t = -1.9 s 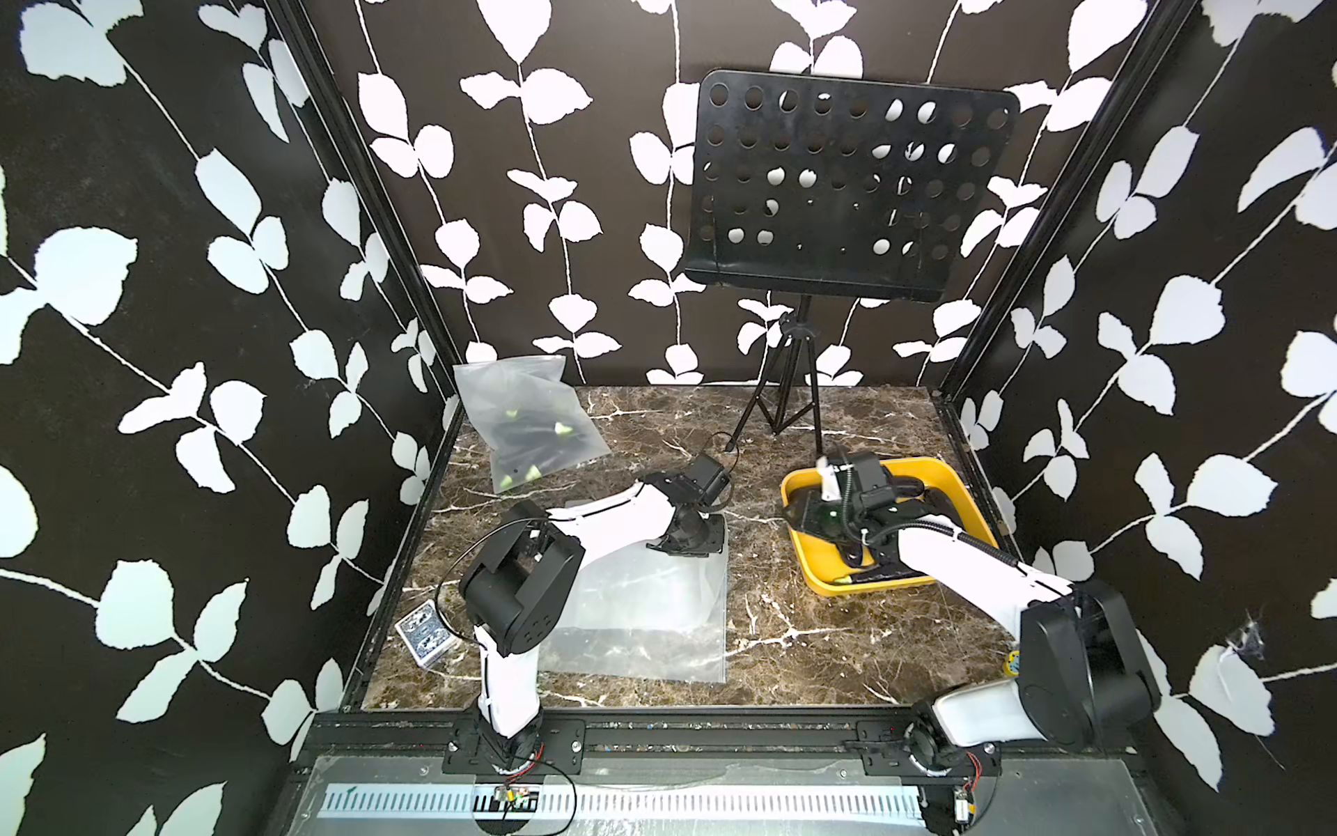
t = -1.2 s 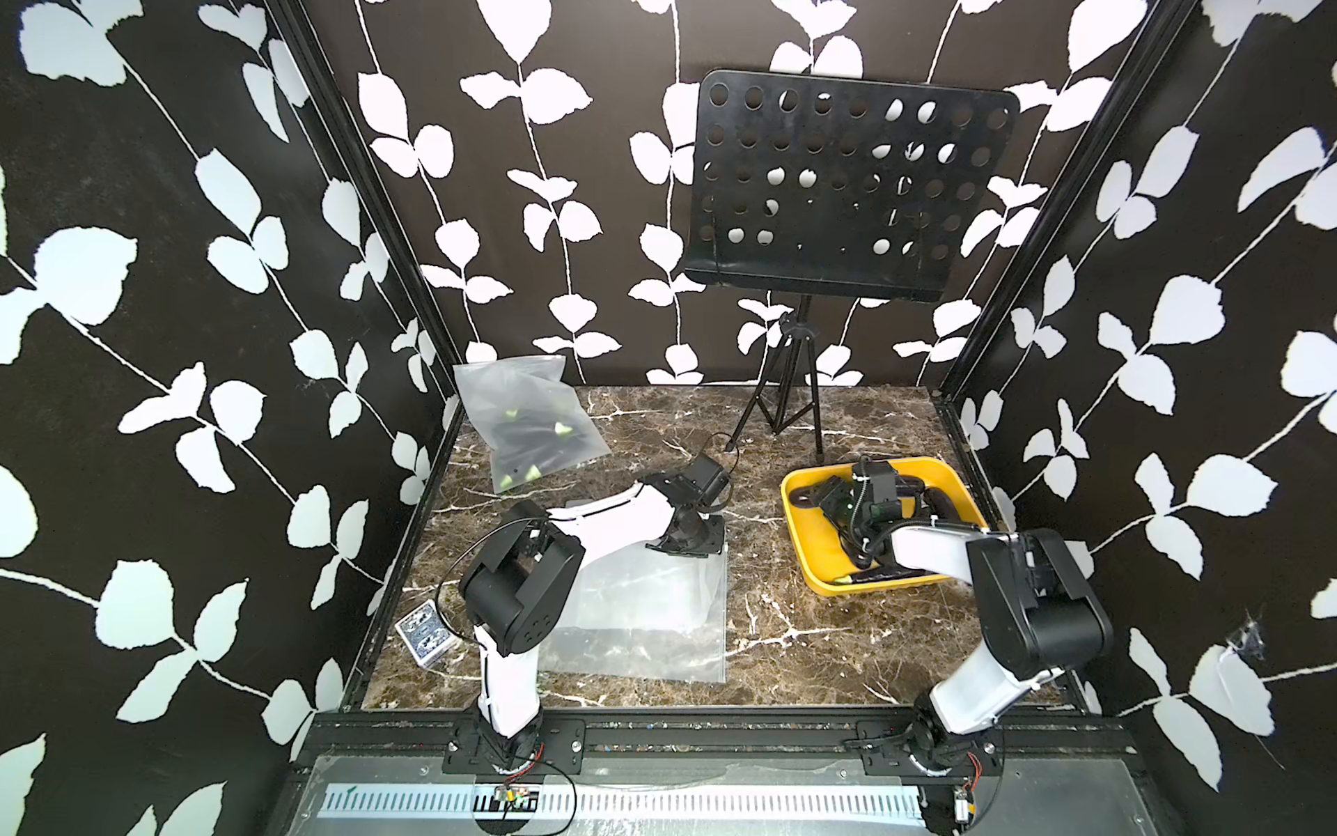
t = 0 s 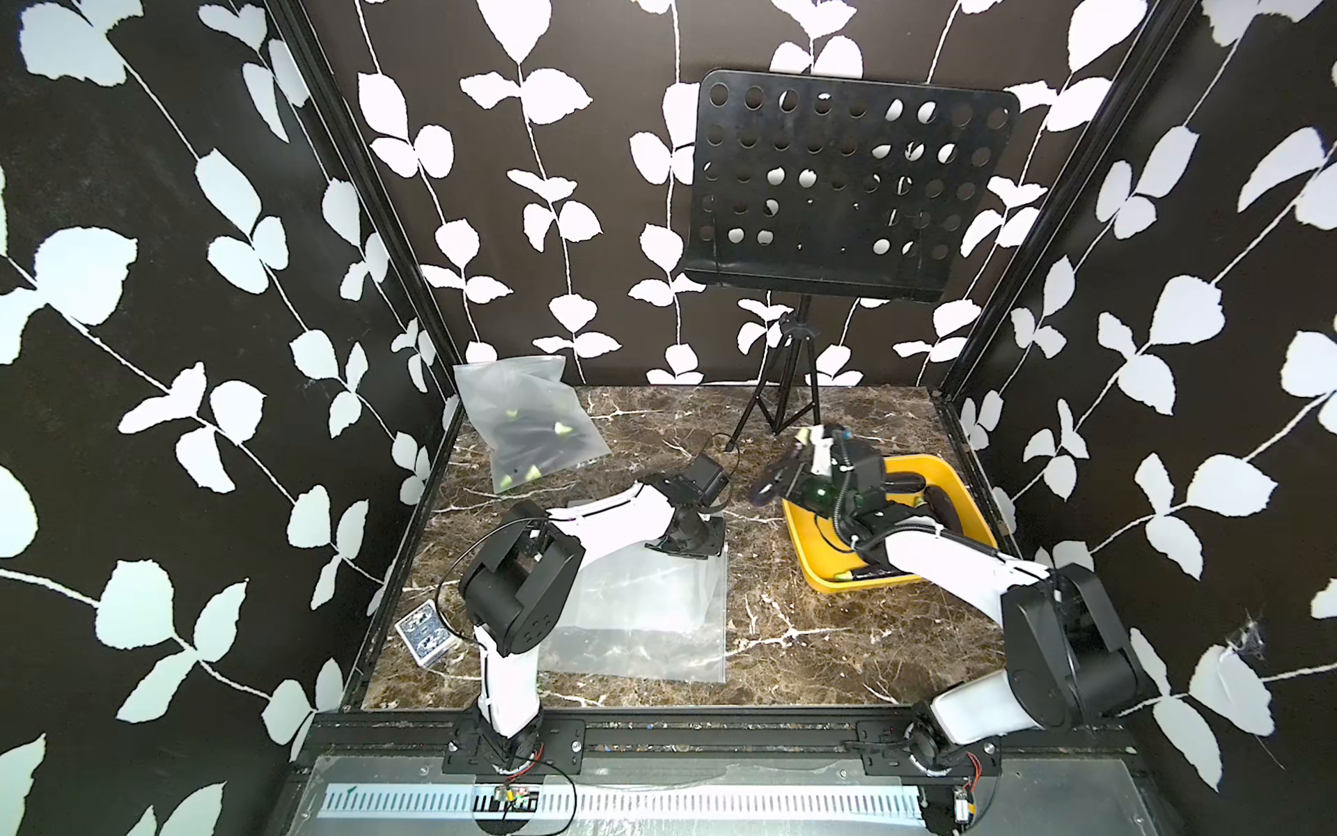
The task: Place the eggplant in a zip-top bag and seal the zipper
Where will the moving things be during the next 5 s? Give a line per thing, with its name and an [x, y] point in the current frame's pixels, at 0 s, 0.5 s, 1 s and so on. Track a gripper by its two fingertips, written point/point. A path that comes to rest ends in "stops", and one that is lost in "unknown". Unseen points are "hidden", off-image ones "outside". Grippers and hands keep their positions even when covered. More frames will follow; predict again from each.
clear zip-top bag: [637, 566] [637, 564] [637, 561] [641, 553] [644, 544] stops
dark purple eggplant: [781, 470] [737, 497] [724, 529] [716, 535] stops
dark purple eggplant: [852, 531] [852, 531] [852, 531] [852, 531] [852, 531] [852, 531] [852, 531] [851, 530] [847, 527] [848, 503] [765, 504]
right gripper: [779, 485]/[783, 468] [733, 512]/[742, 500] [723, 535]/[729, 522] [716, 544]/[722, 532] [706, 545]/[714, 528] [726, 535]/[734, 515] [825, 522]/[831, 497] [841, 533]/[855, 512] [837, 533]/[856, 522] [837, 515]/[855, 506] [758, 527]/[771, 518]

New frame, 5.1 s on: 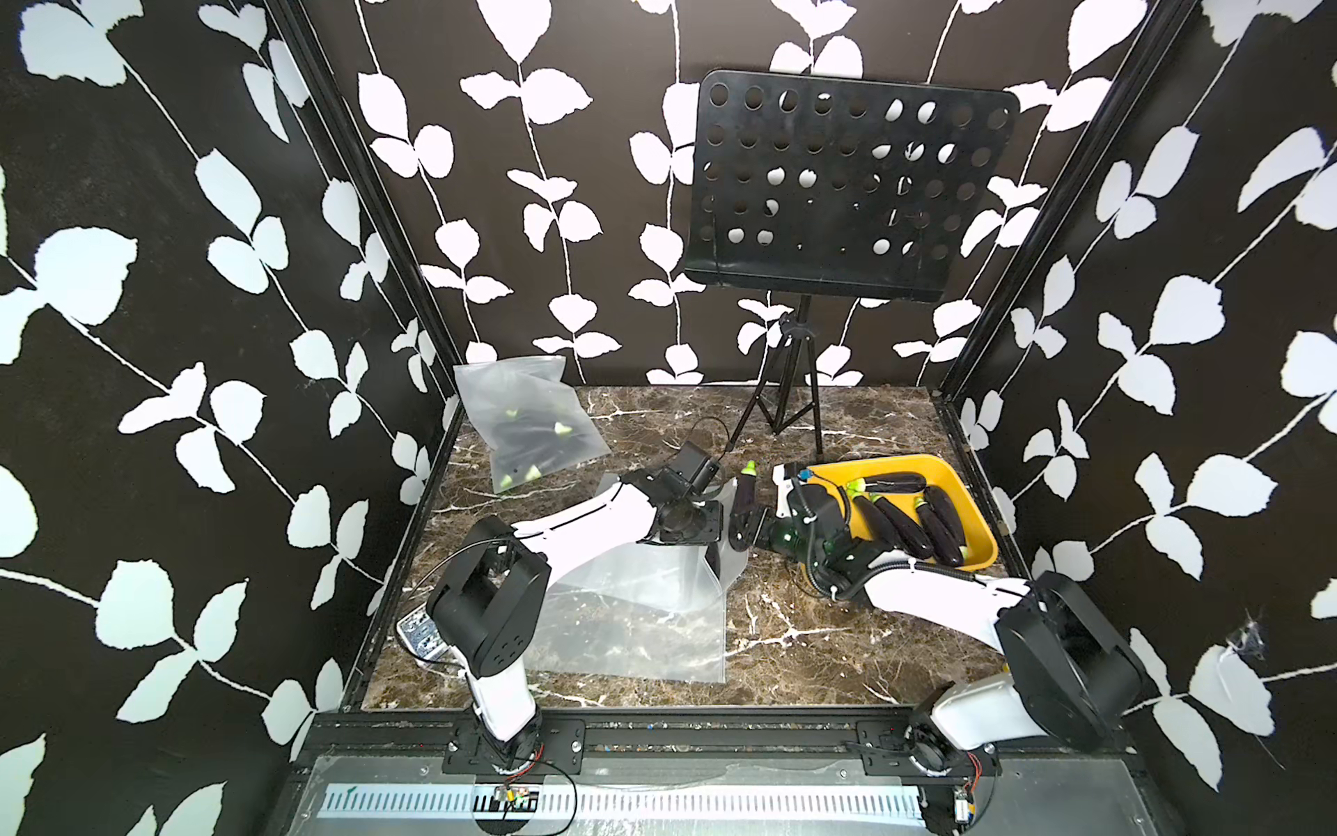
dark purple eggplant: [744, 506] [724, 516] [722, 527] stops
dark purple eggplant: [877, 527] [877, 527] [877, 527] [877, 527] [877, 527] [877, 527] [877, 527] [870, 525] [864, 521] [849, 513] [813, 504]
right gripper: [737, 531]/[750, 522] [714, 541]/[728, 532] [713, 535]/[727, 523] [721, 523]/[732, 503] [723, 524]/[735, 505] [812, 525]/[830, 506] [863, 526]/[886, 511] [858, 532]/[883, 522] [852, 530]/[875, 523] [840, 522]/[859, 515] [804, 517]/[821, 509]

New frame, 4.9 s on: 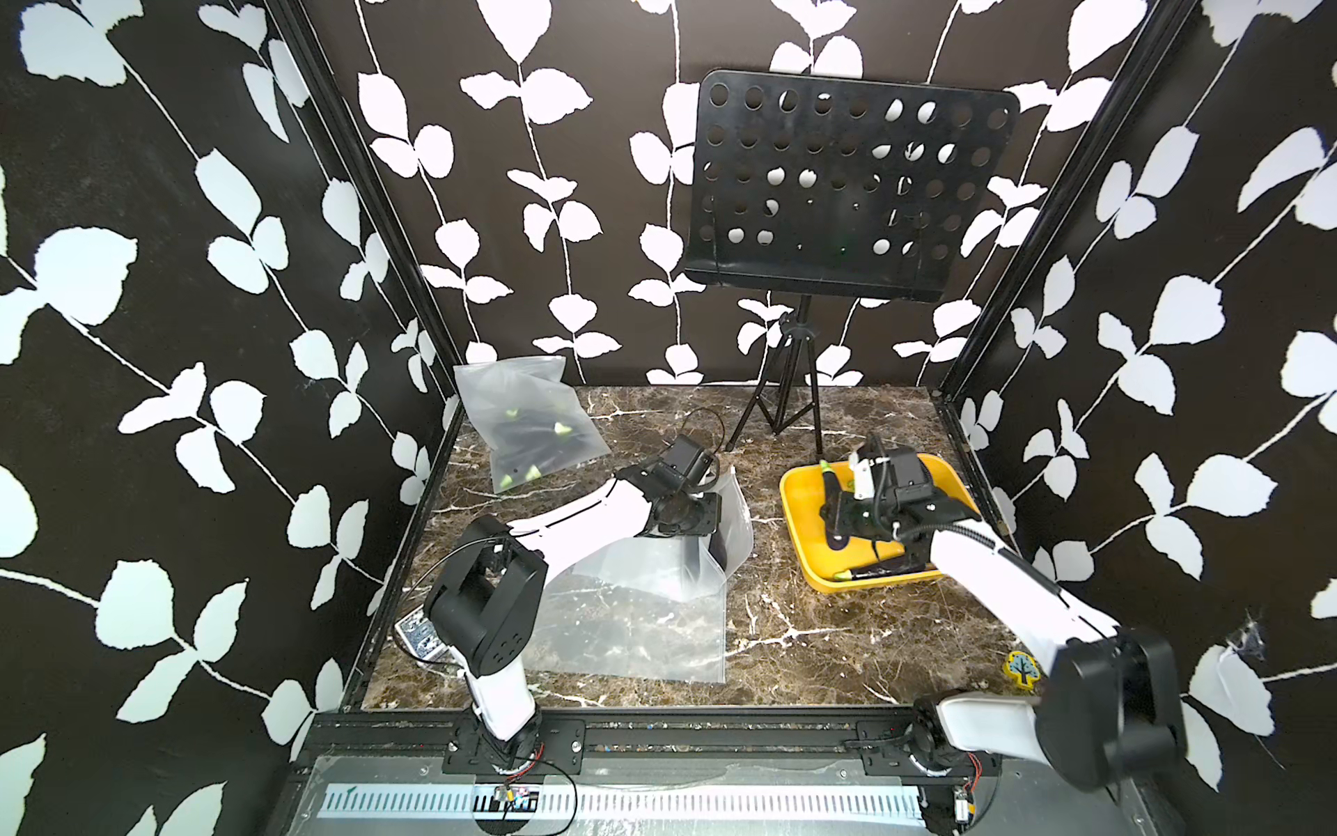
dark purple eggplant: [831, 506] [737, 497] [733, 512] [734, 519] [735, 527] [733, 535] [736, 533] [740, 524] [737, 522] [730, 531] [722, 525]
right gripper: [823, 516]/[840, 508] [729, 522]/[744, 514] [716, 541]/[735, 533] [718, 542]/[736, 534] [719, 543]/[737, 535] [721, 550]/[739, 541] [726, 547]/[743, 539] [731, 539]/[747, 530] stops

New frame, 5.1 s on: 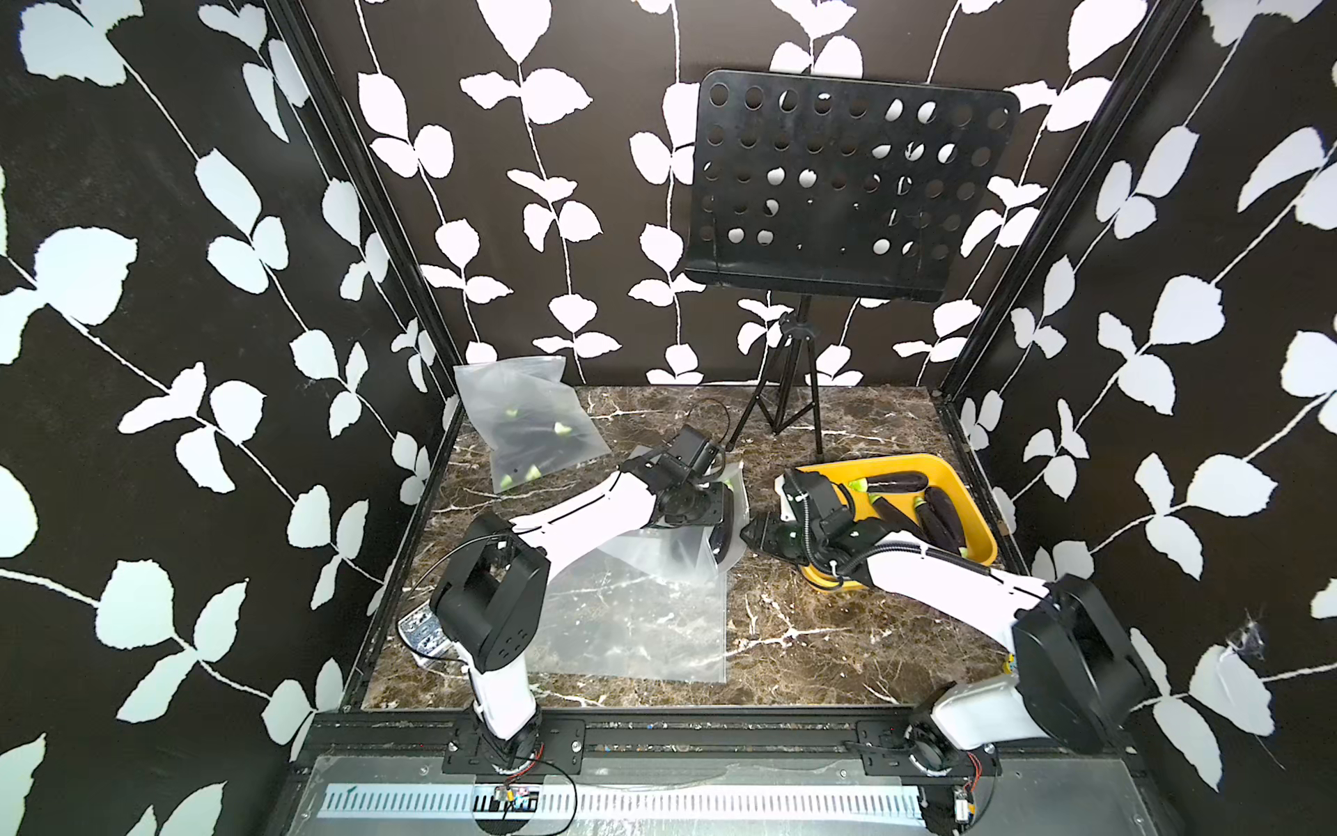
dark purple eggplant: [700, 525] [700, 513] [695, 516] [687, 530] stops
dark purple eggplant: [721, 522] [719, 506] [713, 508] [703, 523] stops
dark purple eggplant: [900, 525] [900, 525] [900, 525] [900, 525] [900, 525] [900, 525] [900, 525] [900, 525] [877, 533] [859, 531] [839, 530]
dark purple eggplant: hidden [879, 568] [879, 568] [879, 568] [879, 568] [879, 568] [879, 568] [879, 568] [856, 568] [846, 564] [836, 564]
right gripper: [739, 537]/[752, 520] [732, 500]/[745, 485] [730, 491]/[742, 476] [730, 500]/[743, 486] [731, 510]/[744, 495] [787, 512]/[803, 497] [842, 513]/[863, 499] [875, 516]/[900, 506] [863, 527]/[888, 516] [838, 531]/[863, 514] [821, 539]/[840, 518]

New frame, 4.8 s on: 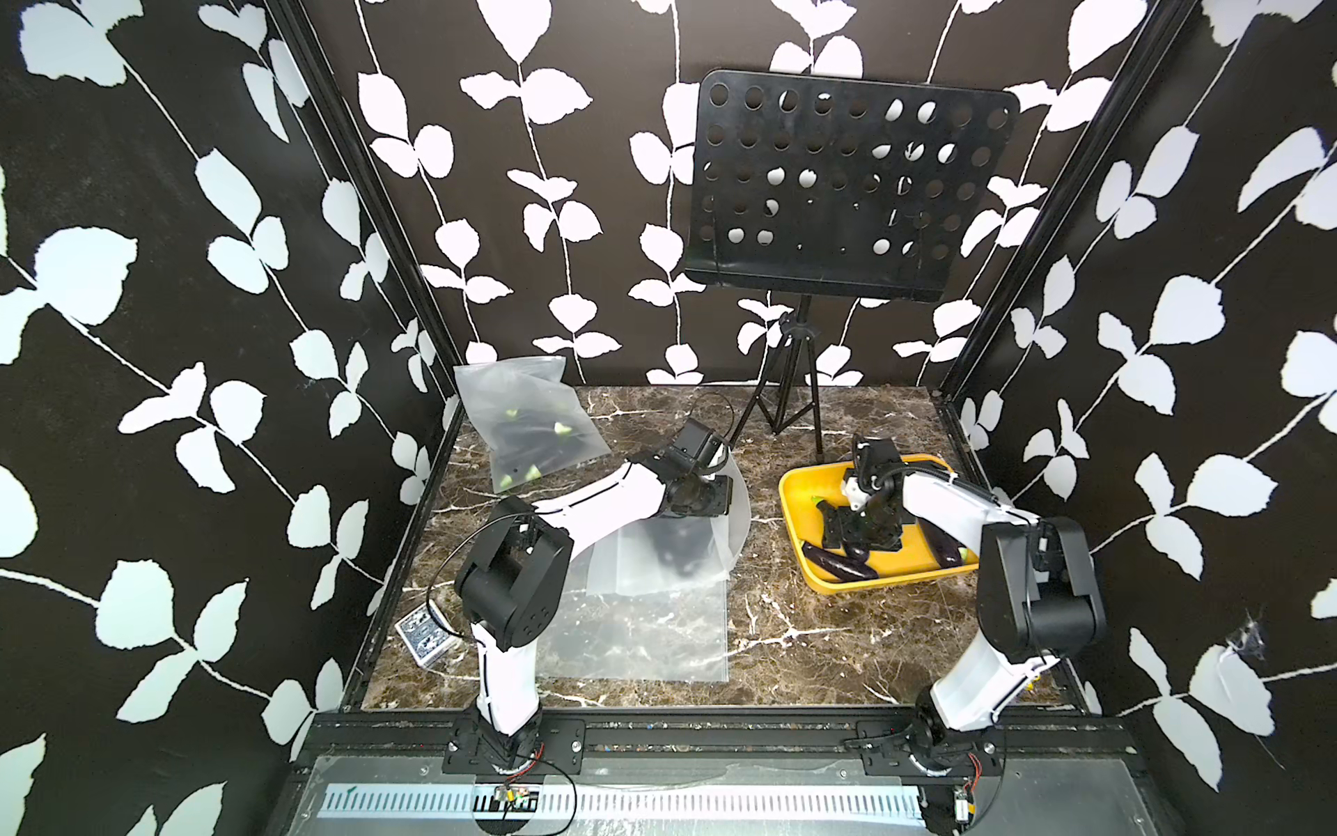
dark purple eggplant: [846, 529] [830, 531] [840, 520] [861, 521] [882, 522] [873, 522] [877, 517] [811, 483] [750, 459] [737, 491] [725, 502]
right gripper: [823, 537]/[844, 516] [818, 541]/[835, 520] [827, 529]/[846, 512] [841, 525]/[865, 511] [854, 520]/[884, 510] [859, 525]/[882, 514] [862, 521]/[883, 511] [801, 504]/[818, 495] [742, 488]/[759, 479] [727, 518]/[742, 510] [716, 514]/[731, 506]

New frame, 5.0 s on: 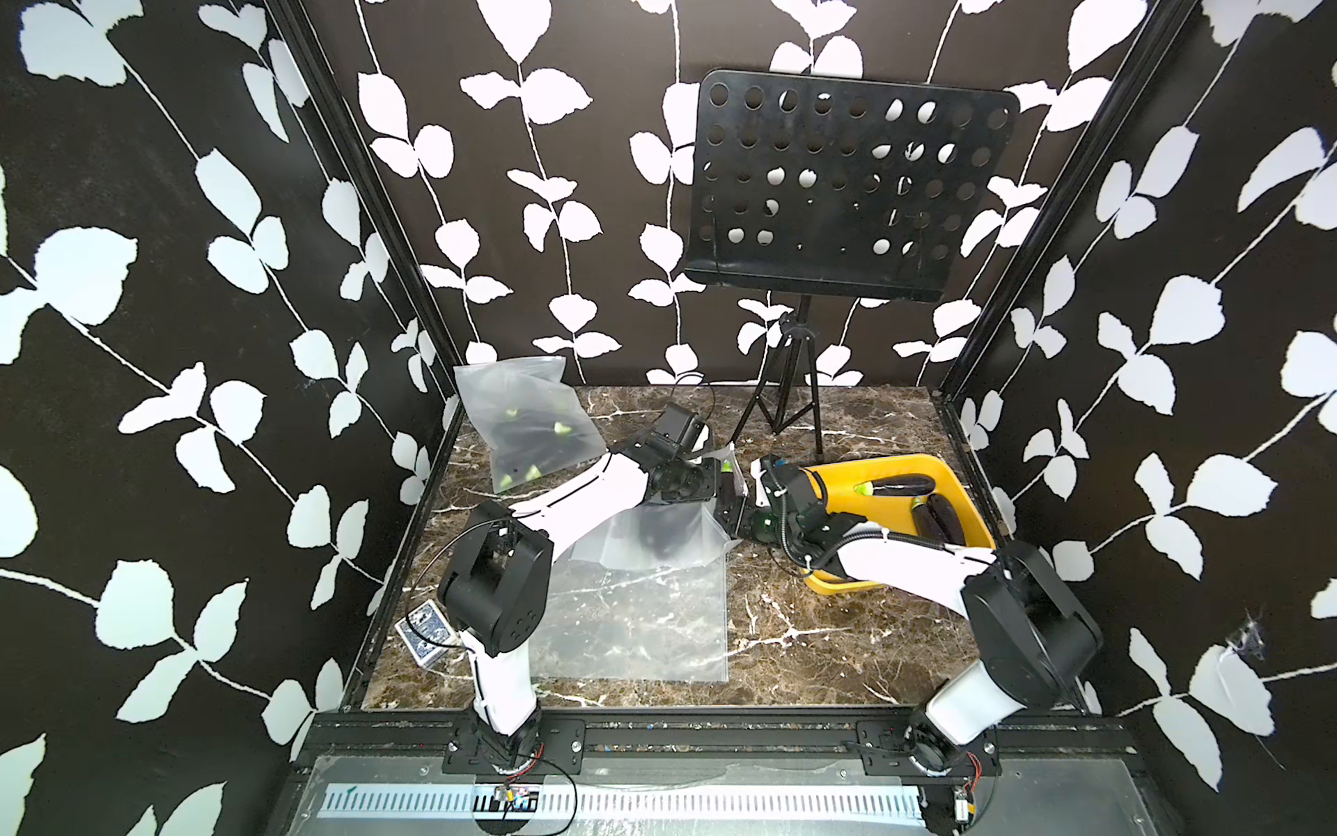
dark purple eggplant: [725, 502] [714, 506] [708, 504] [698, 508] stops
dark purple eggplant: [838, 558] [838, 558] [838, 558] [838, 558] [844, 552] [850, 545] [855, 544] [852, 523] [797, 481] [737, 474] [722, 488]
right gripper: [716, 514]/[731, 506] [706, 514]/[721, 493] [806, 510]/[815, 487] [813, 550]/[836, 533] [820, 543]/[844, 531] [827, 537]/[852, 529] [836, 542]/[861, 535] [837, 527]/[859, 520] [785, 491]/[802, 483] [726, 489]/[742, 480] [710, 504]/[727, 496]

